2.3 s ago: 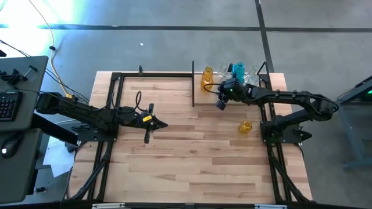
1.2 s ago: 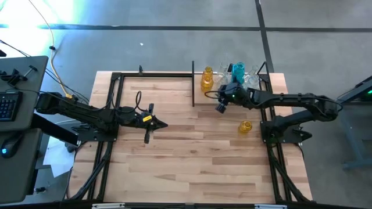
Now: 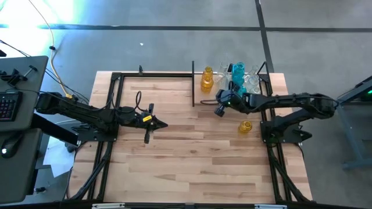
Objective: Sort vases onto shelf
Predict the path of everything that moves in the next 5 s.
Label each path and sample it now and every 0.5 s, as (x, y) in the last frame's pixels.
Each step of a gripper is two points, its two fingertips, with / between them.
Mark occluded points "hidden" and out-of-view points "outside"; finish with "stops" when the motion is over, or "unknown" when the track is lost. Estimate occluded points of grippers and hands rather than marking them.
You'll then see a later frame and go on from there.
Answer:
small amber glass vase: (245, 127) (245, 127) (245, 127) (245, 127) (245, 127) (240, 124) (236, 122) (232, 120) (229, 119) (227, 120) (225, 120)
robot's right gripper: (217, 96)/(217, 96) (219, 127)/(219, 127) (231, 149)/(232, 147) (241, 149)/(245, 146) (245, 133)/(254, 129) (239, 126)/(247, 123) (234, 119)/(243, 116) (228, 118)/(232, 116) (225, 119)/(233, 116) (224, 115)/(232, 112) (223, 114)/(229, 112)

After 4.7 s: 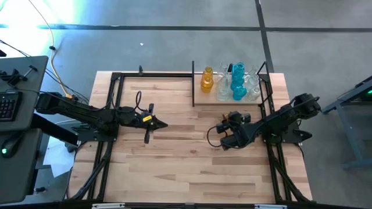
small amber glass vase: (227, 120) (224, 120) (217, 122) (211, 103) (209, 96) stops
robot's right gripper: (223, 114)/(229, 112) (220, 116)/(227, 113) (212, 118)/(216, 115) (204, 98)/(208, 96) (205, 91)/(209, 88) (204, 89)/(211, 86) (203, 90)/(210, 85) (211, 101)/(212, 101) (209, 100)/(209, 100) (206, 111)/(206, 111) (211, 122)/(211, 122)

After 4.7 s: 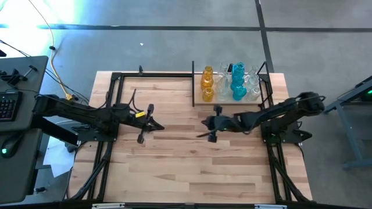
robot's left gripper: (165, 129)/(165, 129) (159, 121)/(159, 121) (155, 117)/(155, 117) (149, 115)/(149, 115) (146, 110)/(146, 110) stops
robot's right gripper: (201, 122)/(201, 122) (219, 120)/(219, 120) (230, 116)/(230, 116) (234, 112)/(234, 112) (236, 105)/(236, 105) stops

